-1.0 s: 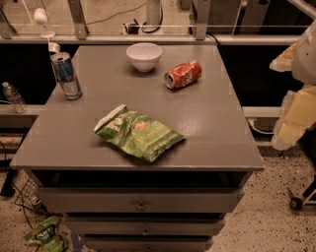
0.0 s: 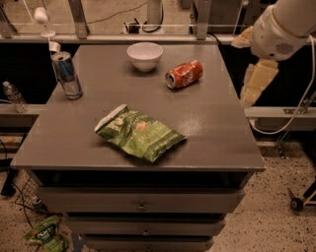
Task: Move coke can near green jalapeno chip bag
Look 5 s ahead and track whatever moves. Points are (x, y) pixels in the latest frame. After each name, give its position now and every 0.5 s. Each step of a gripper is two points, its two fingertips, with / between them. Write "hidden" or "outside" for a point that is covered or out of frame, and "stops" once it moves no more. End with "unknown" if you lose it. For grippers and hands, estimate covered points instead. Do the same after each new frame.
red coke can: (183, 75) (183, 75) (183, 75) (183, 75) (183, 75) (185, 76) (188, 76) (192, 76) (194, 80) (189, 99) (185, 114)
robot gripper: (245, 105)/(233, 44) (230, 97)/(216, 41) (214, 89)/(199, 37) (201, 86)/(184, 38) (193, 91)/(174, 48) (185, 88)/(175, 62) (185, 85)/(177, 66) (189, 85)/(179, 67) (191, 91)/(180, 71) (186, 109)/(174, 89) (181, 122)/(170, 102)

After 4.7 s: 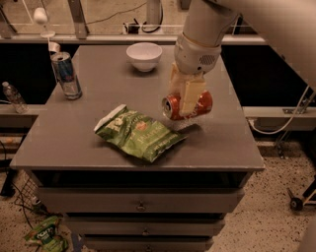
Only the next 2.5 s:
red coke can: (188, 105) (184, 119) (182, 125) (180, 125) (176, 121) (175, 117)
green jalapeno chip bag: (138, 133) (138, 134) (137, 135) (137, 134) (133, 130) (131, 128)
robot gripper: (184, 115)/(172, 94) (180, 126)/(169, 106) (177, 133)/(167, 113) (176, 134)/(166, 113) (171, 130)/(162, 110) (178, 136)/(158, 96)

